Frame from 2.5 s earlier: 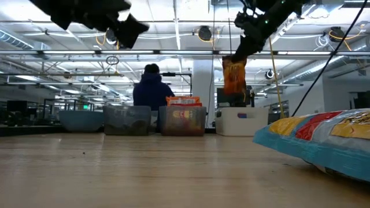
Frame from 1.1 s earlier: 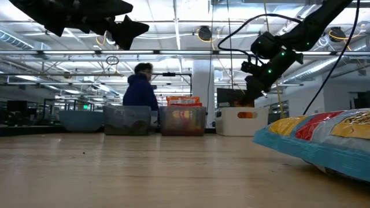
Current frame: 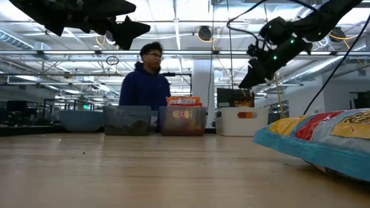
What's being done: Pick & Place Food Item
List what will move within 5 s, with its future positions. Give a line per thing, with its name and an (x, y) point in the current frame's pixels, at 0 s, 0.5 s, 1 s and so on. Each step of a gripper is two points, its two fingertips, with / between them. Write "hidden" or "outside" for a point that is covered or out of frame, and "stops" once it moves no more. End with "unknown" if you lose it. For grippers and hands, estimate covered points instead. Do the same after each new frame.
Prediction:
robot's left gripper: (150, 27)/(135, 8) (154, 26)/(147, 12) (136, 14)/(131, 7) (132, 29)/(129, 23) (132, 29)/(129, 23) (132, 29)/(129, 23) (132, 29)/(129, 23) (134, 35)/(133, 29) (133, 31)/(133, 23) (133, 30)/(133, 22) (133, 26)/(132, 18)
robot's right gripper: (239, 85)/(243, 86) (240, 60)/(243, 62) (253, 52)/(253, 53) (255, 51)/(254, 53) (255, 51)/(254, 54) (254, 55)/(254, 57) stops

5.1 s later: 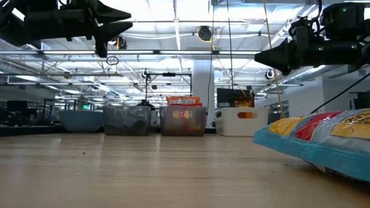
robot's left gripper: (133, 23)/(131, 15) (128, 5)/outside (129, 6)/outside (134, 10)/(132, 2) (134, 2)/outside (138, 10)/(138, 2) (143, 16)/(143, 7) (144, 8)/outside outside outside outside

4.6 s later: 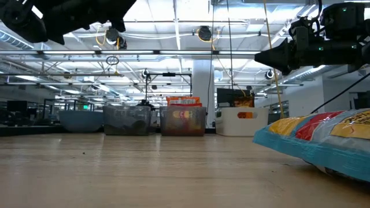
robot's left gripper: outside outside (158, 6)/outside (161, 18)/outside (159, 23)/outside (153, 10)/outside (151, 11)/outside (147, 4)/outside (158, 10)/outside (161, 14)/outside (161, 14)/outside
robot's right gripper: (254, 55)/(254, 57) (255, 55)/(254, 57) (255, 52)/(254, 54) (255, 41)/(253, 46) (243, 30)/(233, 49) (222, 29)/(218, 45) (270, 42)/(262, 56) (342, 69)/(327, 102) outside outside outside

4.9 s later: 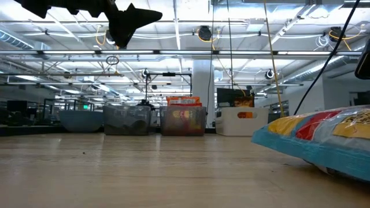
Maruchan beef ramen packet: (328, 138) (324, 129) (324, 86) (317, 44) (306, 46) (290, 49) (266, 52) (241, 55) (216, 58) (193, 56) (189, 55)
robot's left gripper: (161, 14)/outside (164, 9)/outside (170, 11)/outside (169, 11)/outside (169, 11)/outside (169, 11)/outside (170, 10)/outside (175, 23)/outside (186, 16)/outside (190, 31)/(193, 11) (190, 37)/(196, 20)
robot's right gripper: outside outside (304, 47)/(304, 47) outside outside outside outside (229, 10)/(229, 10) (215, 22)/(215, 22) (196, 21)/(196, 21) (192, 23)/(192, 23)

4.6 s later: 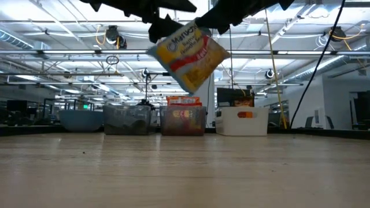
Maruchan beef ramen packet: (189, 55) (189, 55) (187, 54) (186, 52) (187, 47) (187, 45) (188, 44) (187, 42) (188, 43) (190, 45) (199, 51)
robot's left gripper: (191, 31)/(195, 10) (190, 37)/(196, 21) (189, 40)/(195, 26) (192, 34)/(194, 28) (194, 27)/(194, 27) (194, 26)/(194, 25) (194, 22)/(194, 22) (195, 18)/(194, 18) (195, 19)/(195, 19) (195, 20)/(195, 20) (196, 16)/(196, 14)
robot's right gripper: (195, 23)/(195, 23) (191, 20)/(191, 20) (190, 18)/(190, 18) (190, 18)/(190, 18) (190, 17)/(190, 17) (190, 12)/(190, 14) outside/(205, 3) (209, 17)/(204, 28) (212, 18)/(206, 28) (209, 24)/(209, 24) (209, 24)/(209, 24)

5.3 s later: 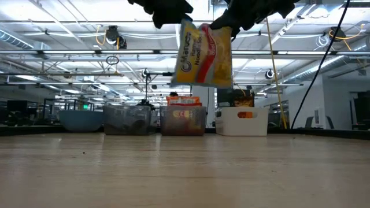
Maruchan beef ramen packet: (204, 55) (199, 53) (193, 51) (188, 52) (184, 57) (180, 61) (182, 80) (185, 100) (184, 109) stops
robot's left gripper: (192, 20)/(192, 10) (165, 23)/(165, 13) (140, 18)/(138, 4) (134, 28)/(131, 10) (133, 34)/(130, 18) (133, 39)/(130, 24) (132, 45)/(129, 30) (131, 46)/(129, 32) (131, 47)/(129, 32) (131, 47)/(129, 32) (132, 42)/(130, 28)
robot's right gripper: (209, 27)/(209, 27) (209, 29)/(209, 29) (207, 35)/(207, 35) (194, 26)/(194, 26) (179, 37)/(179, 37) (182, 39)/(182, 39) (186, 65)/(186, 65) (187, 82)/(187, 82) (188, 97)/(188, 97) (183, 92)/(183, 93) (186, 72)/(187, 74)

